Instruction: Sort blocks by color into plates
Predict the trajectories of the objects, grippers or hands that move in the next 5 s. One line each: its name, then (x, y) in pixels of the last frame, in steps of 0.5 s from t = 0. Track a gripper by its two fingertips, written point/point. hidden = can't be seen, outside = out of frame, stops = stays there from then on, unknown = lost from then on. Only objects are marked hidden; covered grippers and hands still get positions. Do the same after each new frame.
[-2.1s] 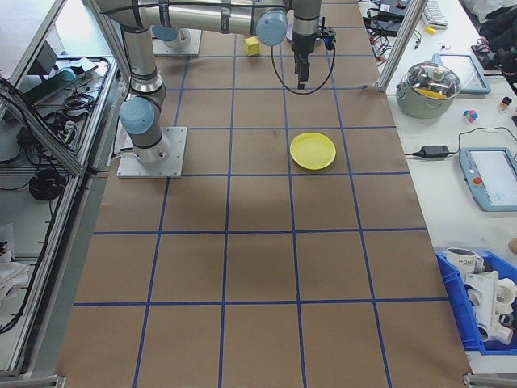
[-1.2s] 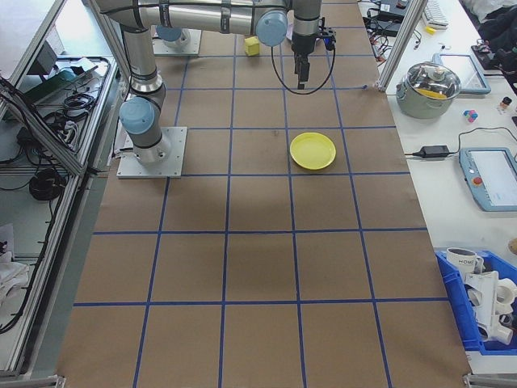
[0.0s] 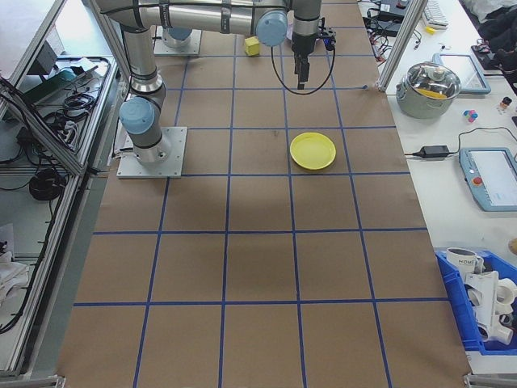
right gripper: (301, 89)/(301, 81) (300, 90)/(301, 81) (300, 90)/(300, 82) (299, 90)/(300, 82) (298, 89)/(299, 81) (298, 88)/(299, 80) (299, 89)/(300, 81) (298, 88)/(299, 80) (297, 84)/(298, 76) (296, 79)/(296, 71) (294, 74)/(295, 66)

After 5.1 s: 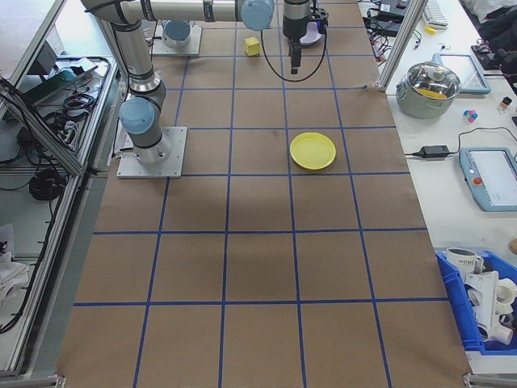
left gripper: outside outside outside outside outside (259, 36)/(258, 27) (258, 38)/(258, 29) (256, 42)/(256, 34) (254, 46)/(254, 39) stops
right gripper: (294, 74)/(295, 65) (296, 75)/(297, 67) (296, 78)/(297, 70) (296, 80)/(296, 72) (296, 81)/(296, 73) (295, 81)/(295, 73) (295, 82)/(295, 74) (296, 83)/(296, 75) stops

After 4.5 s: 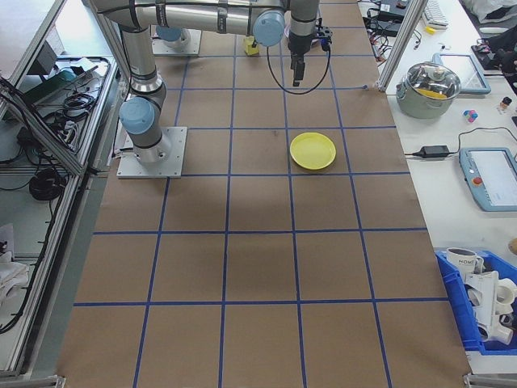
yellow block: (251, 45) (251, 44) (251, 43) (252, 42) (253, 42) (253, 49) (257, 64) (264, 80) (271, 93) (274, 97) (274, 97)
left gripper: (253, 47)/(253, 40) (253, 45)/(253, 38) (253, 44)/(253, 37) (253, 44)/(253, 37) (253, 43)/(253, 37) (253, 50)/(253, 44) (258, 65)/(257, 58) (264, 81)/(264, 74) (272, 93)/(271, 87) (278, 93)/(277, 85) (280, 88)/(279, 80)
right gripper: (296, 86)/(296, 78) (296, 87)/(297, 79) (297, 87)/(297, 79) (297, 88)/(298, 80) (298, 89)/(299, 81) (299, 88)/(300, 80) (301, 91)/(302, 83) (304, 95)/(304, 87) stops

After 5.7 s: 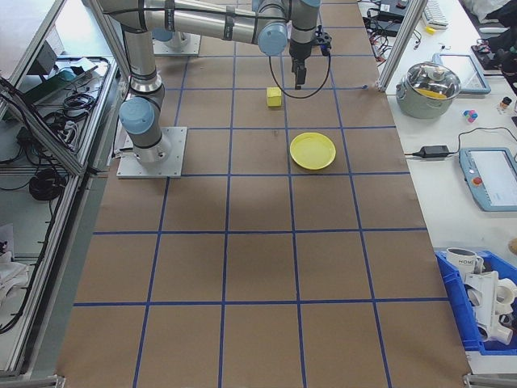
yellow block: (274, 97) (274, 97) (274, 97) (274, 97) (274, 97) (282, 96) (292, 94) (303, 111) (314, 132) (322, 146) (322, 149)
right gripper: (298, 89)/(299, 81) (287, 90)/(287, 82) (280, 93)/(281, 84) (278, 98)/(279, 88) (277, 103)/(277, 92) (284, 102)/(285, 92) (294, 100)/(295, 91) (304, 115)/(307, 108) (314, 135)/(318, 128) (322, 145)/(327, 138) (325, 135)/(330, 128)

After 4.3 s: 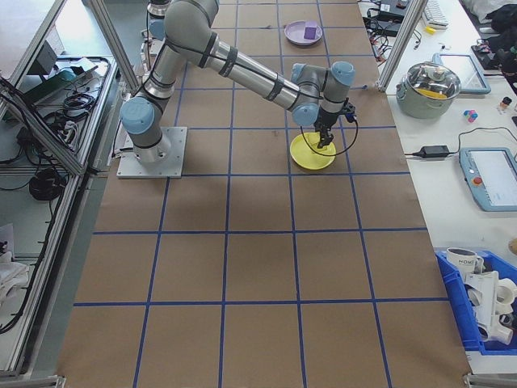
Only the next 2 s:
right gripper: (321, 148)/(326, 141) (324, 138)/(329, 131) (320, 120)/(324, 113) (308, 95)/(311, 87) (296, 69)/(298, 62)

